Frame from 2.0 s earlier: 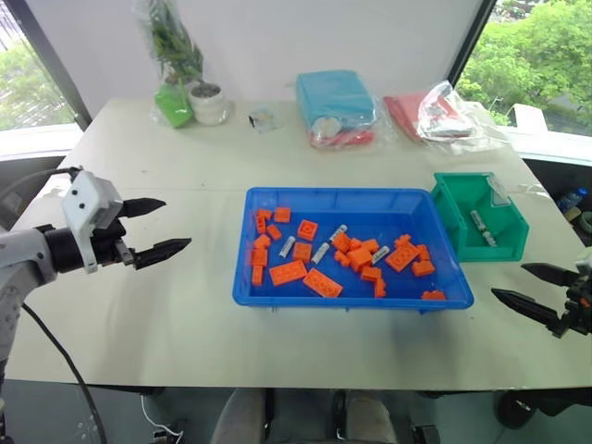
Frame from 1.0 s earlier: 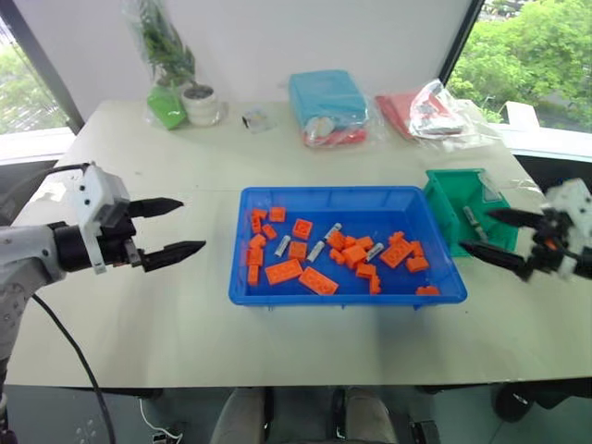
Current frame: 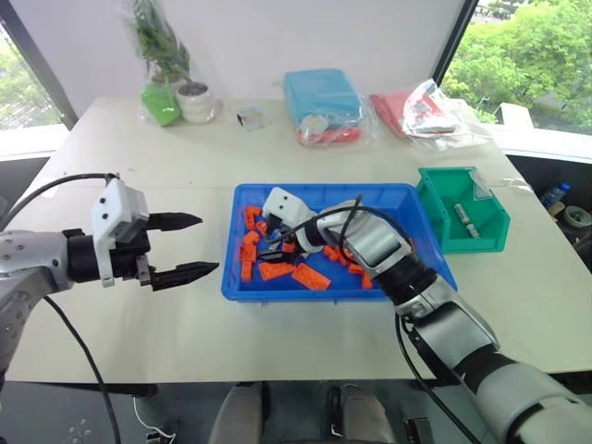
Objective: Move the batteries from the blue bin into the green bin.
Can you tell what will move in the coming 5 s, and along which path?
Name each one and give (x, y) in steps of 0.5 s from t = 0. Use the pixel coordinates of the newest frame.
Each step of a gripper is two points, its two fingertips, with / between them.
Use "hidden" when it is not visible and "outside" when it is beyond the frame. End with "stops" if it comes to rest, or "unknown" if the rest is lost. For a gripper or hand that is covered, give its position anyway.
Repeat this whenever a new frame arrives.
grey battery: (275, 242) (269, 244) (268, 243) (414, 170) (439, 216) (444, 226) stops
grey battery: hidden hidden hidden (311, 248) (303, 247) (301, 247) (306, 247) (305, 247) (328, 243) (435, 223) hidden
grey battery: hidden hidden hidden (369, 249) (361, 246) (356, 245) hidden hidden hidden (357, 244) (359, 245)
long orange brick: (311, 277) (307, 278) (307, 278) (314, 278) (307, 278) (306, 278) (310, 279) (308, 279) (300, 277) stops
long orange brick: hidden hidden hidden (390, 250) (382, 247) (378, 246) hidden hidden hidden (379, 245) (380, 246)
small orange brick: hidden hidden hidden (359, 241) (350, 238) (347, 238) hidden hidden hidden (349, 237) (350, 237)
small orange brick: hidden hidden hidden (344, 240) (336, 238) (332, 238) hidden hidden hidden (337, 238) (339, 238)
square orange brick: hidden hidden hidden (332, 237) (324, 235) (319, 235) hidden hidden hidden (324, 242) (325, 242)
left gripper: (203, 220)/(220, 265) (203, 216)/(219, 260) (203, 212)/(220, 254) (206, 219)/(223, 259) (216, 211)/(231, 251) (216, 209)/(232, 251) (212, 207)/(228, 249) (213, 202)/(229, 245) (214, 197)/(230, 240) (219, 199)/(235, 241) (224, 196)/(239, 240)
right gripper: (263, 231)/(257, 256) (271, 235)/(265, 256) (269, 241)/(265, 252) (411, 170)/(406, 178) (448, 163)/(419, 180) (350, 198)/(329, 223) (312, 236)/(293, 259) (309, 240)/(294, 260) (334, 234)/(320, 248) (461, 186)/(426, 209) (413, 167)/(385, 189)

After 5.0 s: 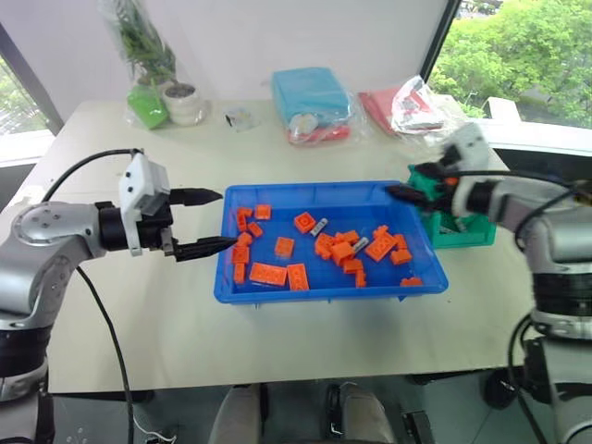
left gripper: (224, 196)/(239, 240) (227, 195)/(242, 239) (227, 198)/(242, 241) (227, 196)/(242, 239) (227, 192)/(242, 236) (224, 190)/(241, 235) (216, 187)/(236, 232) (218, 183)/(237, 228) (229, 184)/(246, 228) (237, 185)/(253, 228) (228, 185)/(246, 228)
right gripper: (413, 167)/(385, 189) (339, 213)/(319, 238) (321, 217)/(302, 240) (324, 217)/(314, 227) (332, 205)/(326, 222) (330, 208)/(332, 226) (323, 221)/(326, 234) (341, 216)/(339, 228) (388, 195)/(375, 214) (389, 198)/(373, 225) (376, 215)/(370, 243)

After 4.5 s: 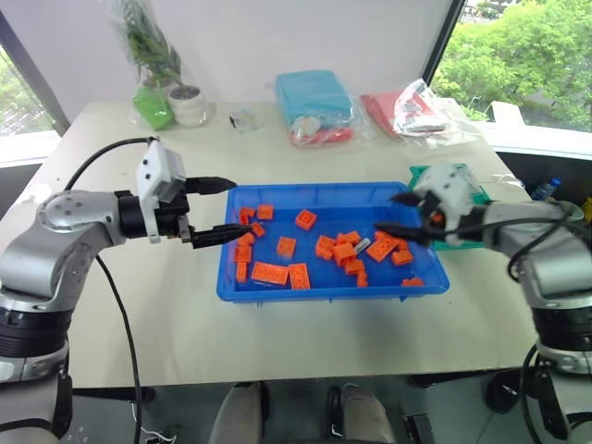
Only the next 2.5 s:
grey battery: (361, 246) (360, 247) (360, 247) (352, 243) (429, 188) hidden
small orange brick: (352, 238) (351, 238) (350, 238) (344, 225) (345, 223) (349, 224)
small orange brick: (340, 239) (339, 239) (339, 239) (323, 222) stops
left gripper: (237, 185)/(253, 228) (228, 185)/(246, 228) (219, 184)/(240, 229) (220, 177)/(240, 222) (219, 183)/(240, 226) (224, 182)/(243, 223)
right gripper: (389, 198)/(373, 225) (376, 215)/(370, 243) (362, 232)/(366, 262) (357, 237)/(358, 249) (433, 190)/(430, 197) (469, 193)/(451, 212)

